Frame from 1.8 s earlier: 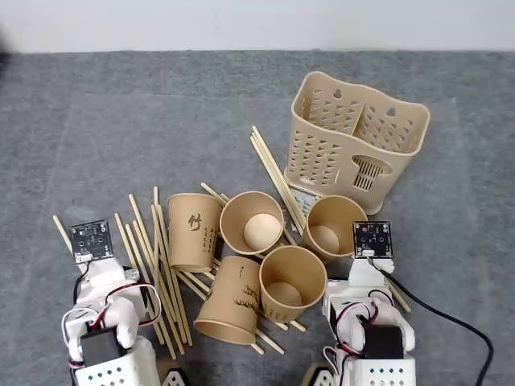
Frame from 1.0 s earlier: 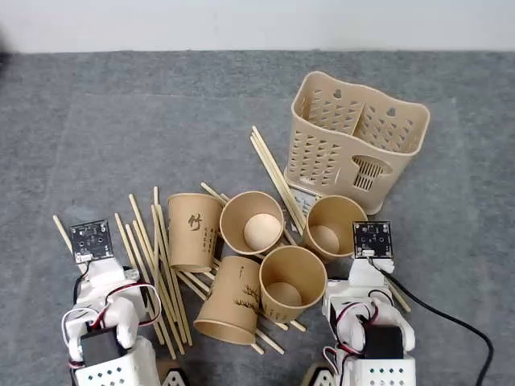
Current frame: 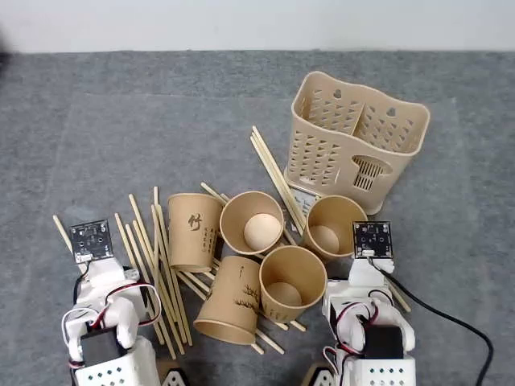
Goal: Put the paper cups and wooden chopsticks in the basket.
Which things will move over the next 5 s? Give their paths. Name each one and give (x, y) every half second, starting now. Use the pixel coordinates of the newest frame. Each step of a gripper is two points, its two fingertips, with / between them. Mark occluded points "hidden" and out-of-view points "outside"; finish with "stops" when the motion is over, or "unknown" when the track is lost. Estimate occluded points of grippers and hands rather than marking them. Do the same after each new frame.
brown paper cup: (334, 229) (334, 229) (335, 229) (334, 229) (332, 228) (331, 226) (331, 218) (331, 209) (343, 166) (363, 114) (373, 120)
right gripper: (354, 293)/(362, 293) (354, 293)/(362, 293) (338, 265)/(348, 263) (343, 252)/(358, 251) (347, 238)/(368, 239) (351, 226)/(376, 227) (354, 218)/(371, 218) (357, 209)/(367, 209) (373, 170)/(381, 169) (393, 122)/(401, 119) (396, 123)/(405, 121)

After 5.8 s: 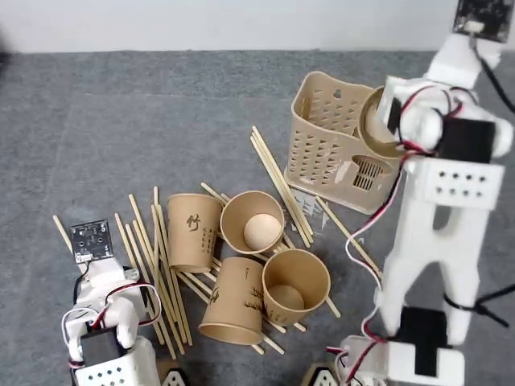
brown paper cup: (295, 286) (295, 286) (295, 286) (295, 286) (295, 286) (293, 285) (284, 276) (299, 250) (313, 204) (381, 166) (394, 135)
brown paper cup: (252, 223) (252, 223) (252, 223) (252, 223) (252, 223) (252, 221) (252, 214) (249, 212) (245, 216) stops
brown paper cup: (233, 302) (233, 302) (233, 302) (233, 302) (233, 302) (231, 302) (223, 301) (220, 300) (240, 303) (240, 303) (231, 302)
left gripper: (107, 296)/(115, 294) (107, 296)/(115, 294) (107, 296)/(115, 294) (110, 293)/(119, 292) (107, 275)/(114, 275) (71, 215)/(77, 213) (69, 198)/(77, 197) (98, 178)/(121, 179) (156, 175)/(186, 177) (211, 201)/(235, 211) (217, 208)/(232, 217)
right gripper: (402, 125)/(410, 125) (404, 119)/(424, 121) (391, 143)/(413, 144) (357, 199)/(379, 197) (326, 258)/(348, 252) (314, 277)/(335, 271) (307, 271)/(319, 267) (326, 247)/(333, 245) (344, 207)/(352, 205) (410, 164)/(420, 164) (428, 132)/(440, 133)

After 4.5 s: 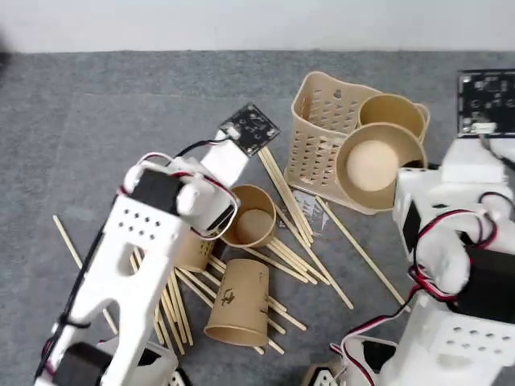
brown paper cup: (381, 166) (394, 135) (404, 114) (408, 111) (406, 118) (399, 116) (390, 129) stops
brown paper cup: (245, 216) (245, 216) (244, 211) (243, 193) (241, 170) (237, 161) (242, 144) (274, 99) (335, 108) (395, 116) (405, 114)
brown paper cup: (193, 230) (192, 230) (188, 229) (184, 228) (182, 228) stops
left gripper: (211, 201)/(235, 211) (217, 208)/(232, 217) (220, 204)/(228, 209) (219, 181)/(225, 185) (213, 151)/(220, 154) (208, 138)/(215, 142) (211, 118)/(220, 121) (234, 63)/(242, 66) (302, 74)/(310, 77) (370, 85)/(378, 87) (382, 70)/(401, 78)
right gripper: (410, 164)/(420, 164) (428, 132)/(440, 133) (432, 118)/(443, 119) (428, 123)/(437, 124) (422, 125)/(431, 126) (413, 112)/(426, 112) (415, 122)/(438, 125) (455, 149)/(477, 154) outside outside outside

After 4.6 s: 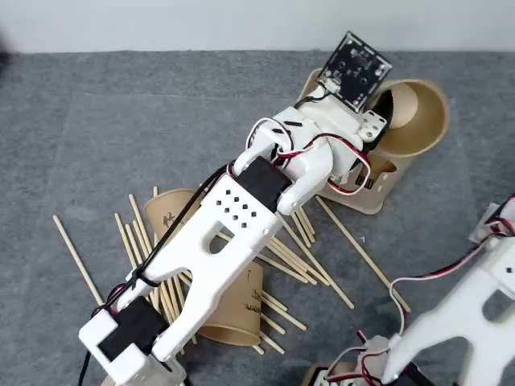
brown paper cup: (407, 118) (404, 113) (401, 107) (399, 104) (397, 104) (394, 112) (389, 125) stops
left gripper: (384, 87)/(391, 89) (381, 66)/(403, 75) (379, 45)/(416, 60) (335, 37)/(366, 50) (262, 39)/(274, 41) (155, 14)/(166, 15) (131, 11)/(141, 12) (71, 48)/(80, 47) (38, 94)/(46, 92) (23, 147)/(31, 145) (11, 192)/(19, 190)
right gripper: outside outside outside outside (491, 131)/(510, 134) (454, 82)/(468, 84) (422, 66)/(433, 67) (378, 132)/(389, 131) (333, 197)/(343, 192) (286, 262)/(295, 251) (247, 319)/(254, 300)

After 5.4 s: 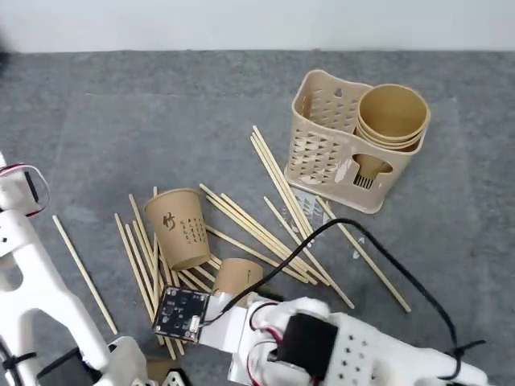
brown paper cup: (233, 302) (233, 299) (240, 277) (248, 259) (247, 256) (246, 253) (250, 243) (244, 233) (243, 224) (299, 180) (355, 137)
left gripper: (10, 205)/(18, 203) (16, 211)/(24, 208) (18, 212)/(26, 209) (20, 213)/(28, 211) stops
right gripper: (239, 339)/(245, 311) (238, 326)/(250, 284) (243, 300)/(266, 257) (247, 282)/(275, 238) (246, 279)/(272, 231) (246, 275)/(270, 224) (249, 261)/(270, 211) (262, 244)/(274, 230) (266, 218)/(273, 211) (326, 177)/(333, 172) (385, 135)/(393, 132)

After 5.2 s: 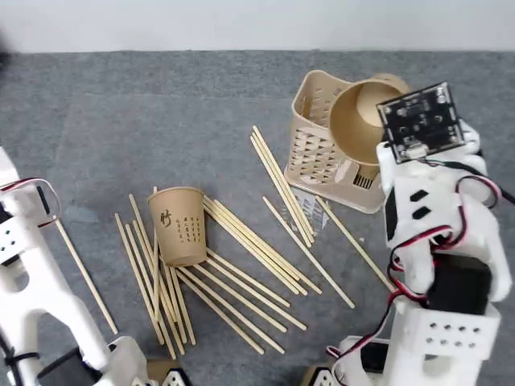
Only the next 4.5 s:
brown paper cup: (373, 122) (390, 117) (395, 107) (393, 115) stops
brown paper cup: (179, 225) (179, 225) (179, 225) (179, 225) (179, 225) (179, 225) (179, 223) (179, 220) (173, 223) (216, 157)
left gripper: (23, 216)/(31, 213) (23, 216)/(31, 213) (24, 214)/(32, 212) (56, 204)/(64, 202) (47, 202)/(55, 200) (26, 209)/(34, 207) (5, 227)/(13, 223) (8, 229)/(16, 226) (6, 231)/(14, 227) (9, 233)/(17, 230)
right gripper: (405, 121)/(414, 119) (416, 105)/(426, 103) (413, 67)/(425, 65) (406, 74)/(422, 70) (316, 152)/(335, 145) (225, 217)/(250, 202) (169, 242)/(207, 215) (168, 247)/(208, 220) (167, 244)/(197, 222) (219, 195)/(249, 176)

